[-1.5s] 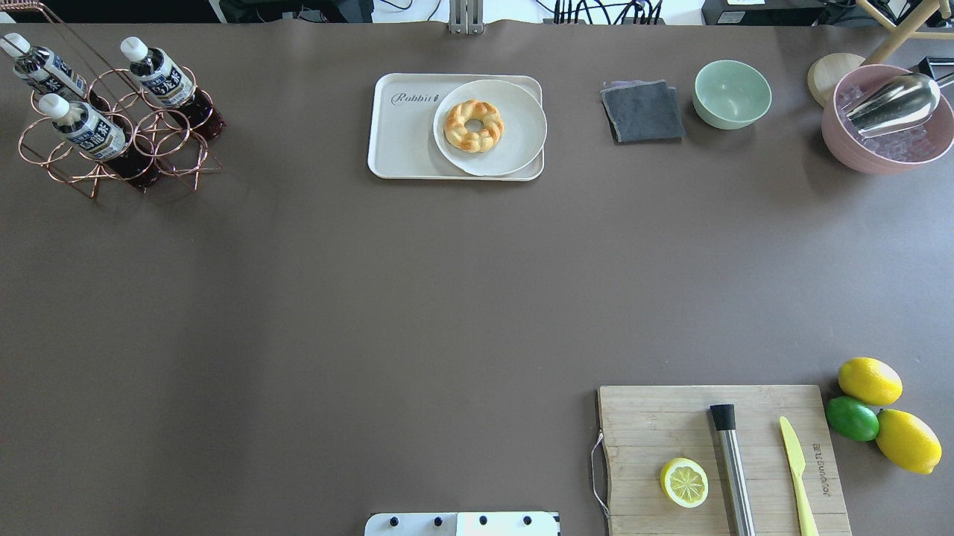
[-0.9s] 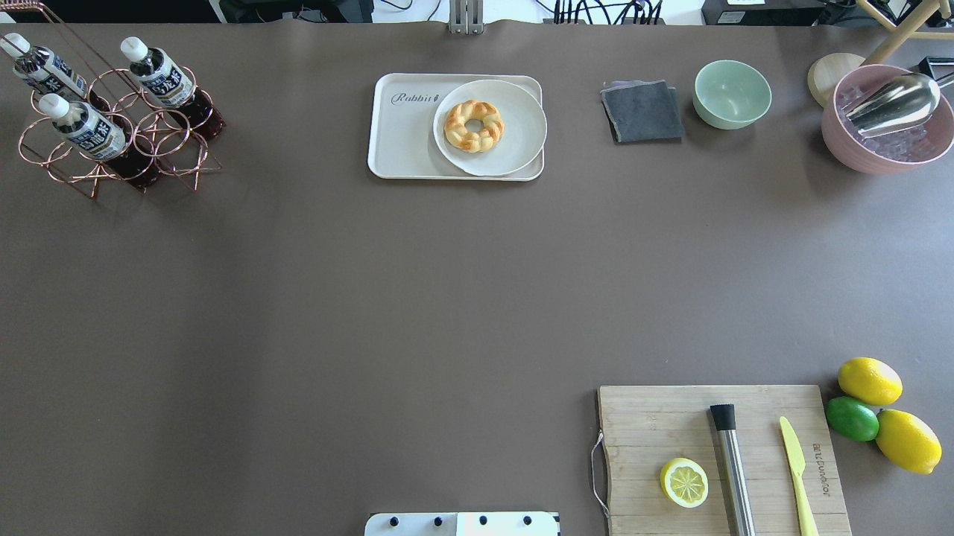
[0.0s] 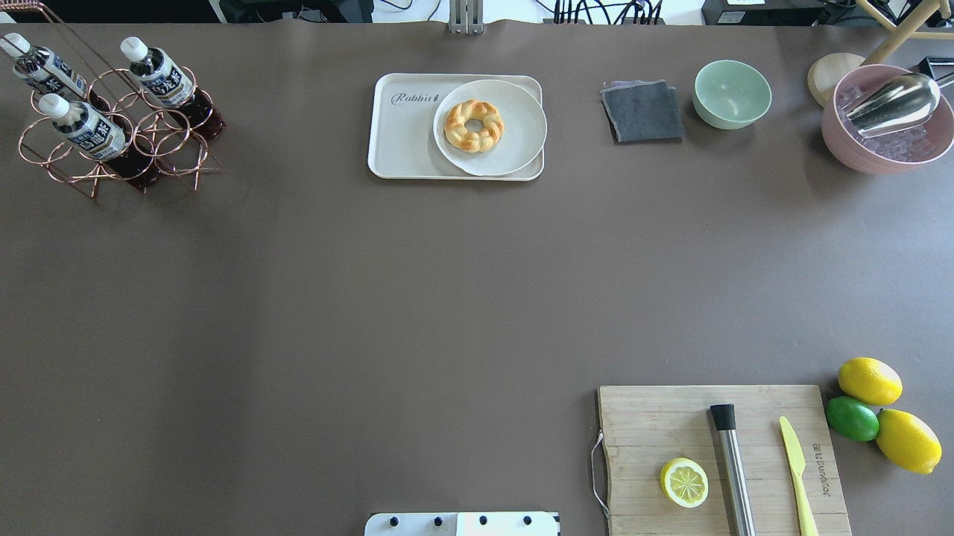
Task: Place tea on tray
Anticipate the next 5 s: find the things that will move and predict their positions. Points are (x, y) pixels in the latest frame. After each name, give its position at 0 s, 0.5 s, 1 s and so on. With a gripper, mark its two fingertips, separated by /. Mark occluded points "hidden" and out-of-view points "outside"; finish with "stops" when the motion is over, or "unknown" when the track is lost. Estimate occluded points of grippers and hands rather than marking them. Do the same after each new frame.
robot's left gripper: outside outside outside outside outside outside outside outside outside/(55, 126) (29, 106)/(85, 113) (39, 105)/(89, 113)

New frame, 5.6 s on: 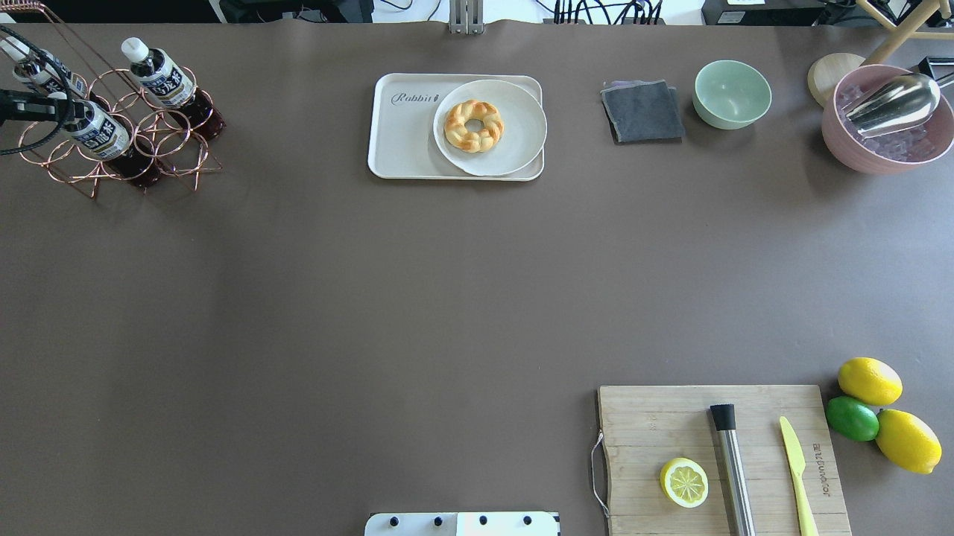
tea bottle with white cap: (107, 141) (100, 128) (75, 92) (60, 72) (124, 89) (267, 155) (421, 247) (444, 268) stops
robot's left gripper: (57, 108)/(78, 111) (49, 92)/(70, 95) (9, 44)/(32, 47) outside (28, 24)/(55, 26) (243, 107)/(271, 110) (391, 218)/(417, 221) (424, 247)/(449, 251) (432, 248)/(456, 252) (412, 243)/(468, 252) (359, 187)/(426, 197)
robot's right gripper: outside outside outside outside outside outside outside outside outside outside (886, 211)/(941, 208)

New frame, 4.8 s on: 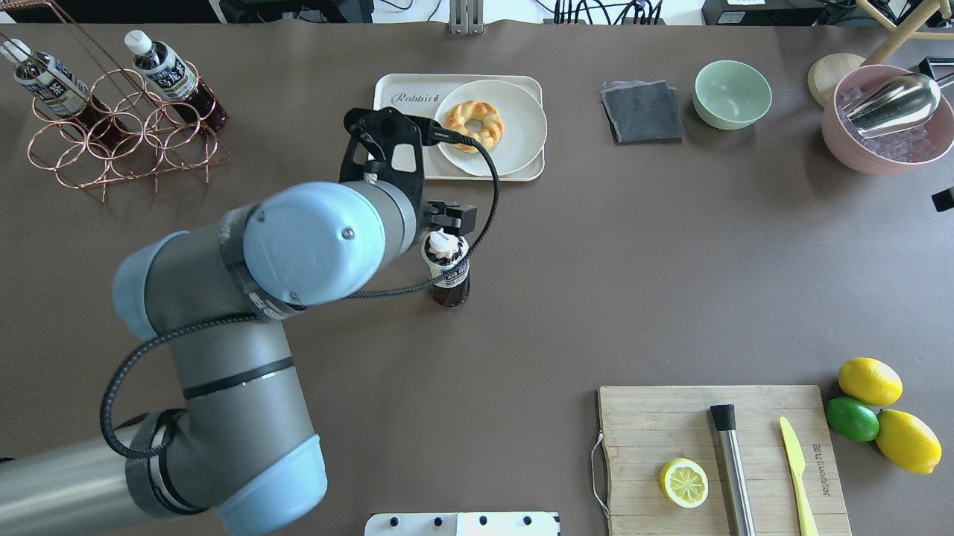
tea bottle with white cap: (447, 268) (447, 268) (447, 268) (447, 268) (447, 268) (447, 268) (447, 268) (447, 268) (441, 225) (408, 147) (390, 96)
robot's left gripper: (388, 208)/(455, 220) (273, 144)/(338, 157) (137, 101)/(199, 120) outside/(19, 140) outside outside outside outside outside outside outside
robot's right gripper: (939, 219)/outside (746, 211)/(807, 218) (545, 239)/(615, 256) (412, 255)/(483, 265) (384, 225)/(450, 225) (407, 200)/(467, 197) (404, 239)/(460, 233) (418, 251)/(461, 246) (431, 219)/(456, 216) (398, 115)/(423, 114) (368, 60)/(391, 60)

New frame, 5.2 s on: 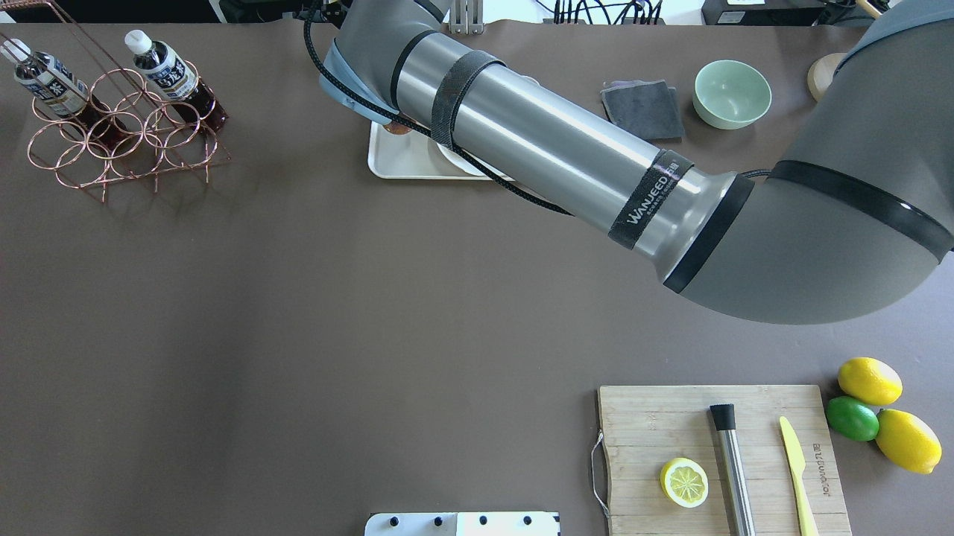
robot's right gripper: (377, 55)/(399, 55) (386, 68)/(407, 67) (373, 68)/(411, 67) (359, 60)/(420, 56) (493, 56)/(552, 46) (724, 57)/(773, 31) (913, 104)/outside outside outside outside outside

